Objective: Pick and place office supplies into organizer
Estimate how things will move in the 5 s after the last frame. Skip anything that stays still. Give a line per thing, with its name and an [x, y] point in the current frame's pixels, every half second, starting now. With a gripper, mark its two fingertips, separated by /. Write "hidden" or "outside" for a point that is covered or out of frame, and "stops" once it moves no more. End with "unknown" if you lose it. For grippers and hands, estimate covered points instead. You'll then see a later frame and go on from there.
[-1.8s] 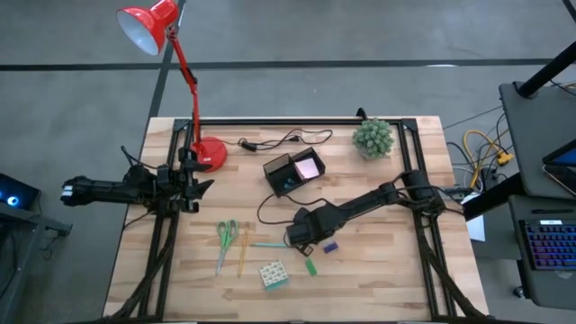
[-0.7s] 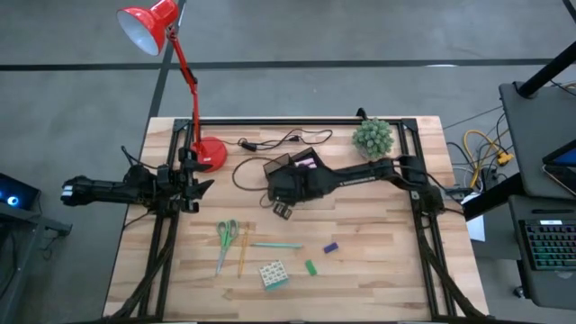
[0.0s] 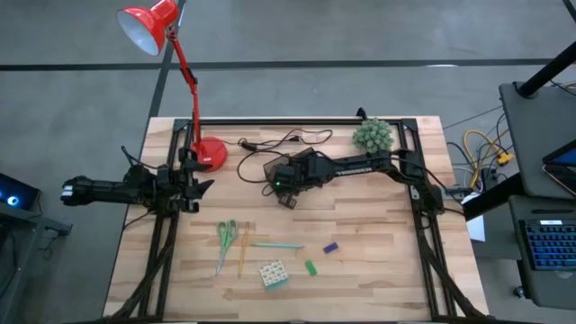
robot's right gripper: [289, 184]/[290, 181] [290, 181]/[291, 178] [289, 182]/[291, 176] [288, 195]/[290, 190] [313, 240]/[313, 227] [329, 257]/[327, 246] [332, 253]/[328, 242] [331, 255]/[327, 244] [330, 253]/[329, 250] [330, 253]/[329, 250] [323, 251]/[323, 248]

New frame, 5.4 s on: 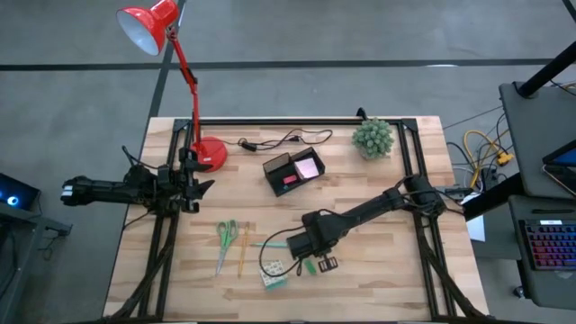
robot's right gripper: [316, 246]/[316, 243] [291, 215]/[290, 212] [284, 186]/[284, 183] [284, 185]/[283, 183] [286, 183]/[284, 178] [284, 186]/[283, 179] [279, 199]/[283, 193] [292, 244]/[300, 235] [304, 266]/[314, 259] [305, 274]/[315, 266] [307, 274]/[314, 268]

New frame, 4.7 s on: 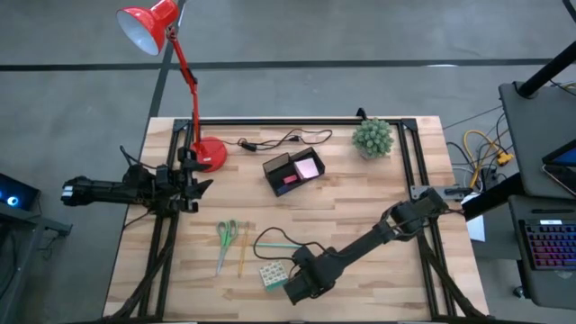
robot's right gripper: [305, 274]/[315, 267] [310, 273]/[314, 269] [312, 271]/[314, 269] [308, 260]/[309, 259] [293, 224]/[294, 222] [291, 189]/[291, 188] [288, 185]/[288, 183] [287, 183]/[286, 181] [288, 183]/[286, 178] [283, 188]/[281, 182] [266, 222]/[266, 215]

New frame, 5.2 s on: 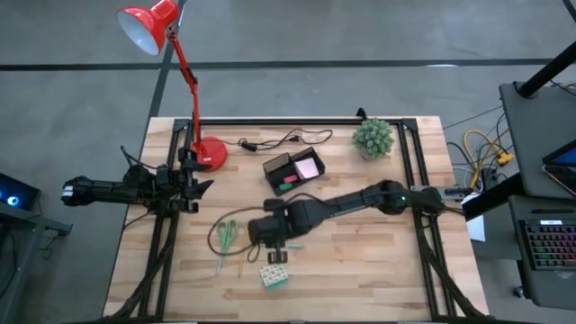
robot's right gripper: [266, 237]/[266, 231] [270, 253]/[269, 242] [276, 250]/[275, 241] [279, 248]/[278, 241] [280, 246]/[280, 245] [277, 245]/[277, 245] [277, 244]/[277, 244] [276, 242]/[276, 241] [275, 237]/[275, 237] [273, 220]/[273, 220] [266, 177]/[266, 177]

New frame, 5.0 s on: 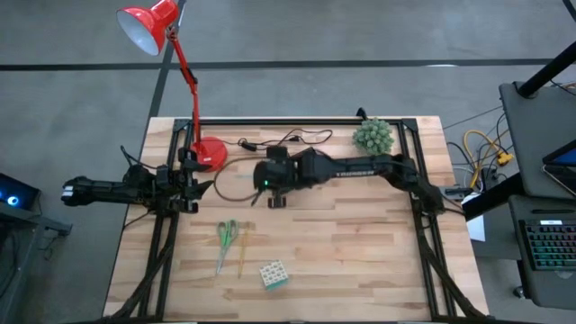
teal pen: hidden [257, 158] [256, 157] [256, 157] [254, 160] [245, 195] [235, 212] stops
robot's left gripper: [212, 167]/[213, 180] [212, 167]/[213, 180] [213, 168]/[214, 181] [214, 169]/[215, 182] [215, 169]/[215, 182] [215, 169]/[215, 182] [214, 169]/[215, 182] [216, 170]/[217, 183] [219, 172]/[220, 185] [231, 179]/[232, 191] [239, 184]/[239, 196]
robot's right gripper: [266, 177]/[266, 177] [259, 160]/[259, 159] [258, 158]/[258, 158] [259, 159]/[259, 159] [255, 161]/[255, 161] [258, 159]/[258, 159] [259, 168]/[259, 168] [287, 172]/[287, 172] [323, 175]/[323, 175] [339, 167]/[339, 167] [334, 168]/[334, 168]

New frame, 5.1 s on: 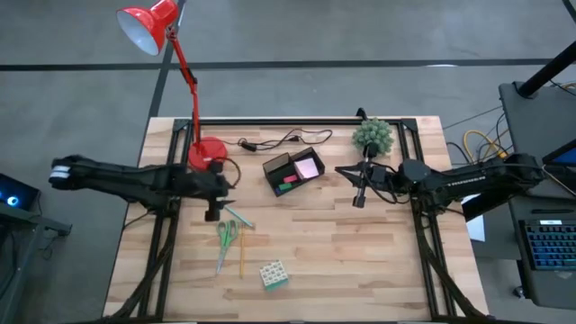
teal pen: [235, 212] [235, 212] [235, 212] [235, 212] [235, 212] [236, 208] [241, 203] [250, 195] [271, 174] [283, 161] [285, 156]
robot's left gripper: [236, 188]/[236, 199] [236, 203]/[233, 213] [238, 203]/[234, 213] [239, 205]/[234, 213] [236, 213]/[235, 214] [238, 211]/[238, 212] [244, 206]/[244, 207] [262, 193]/[262, 194] [277, 170]/[277, 170] [284, 156]/[284, 156] [284, 152]/[284, 153]

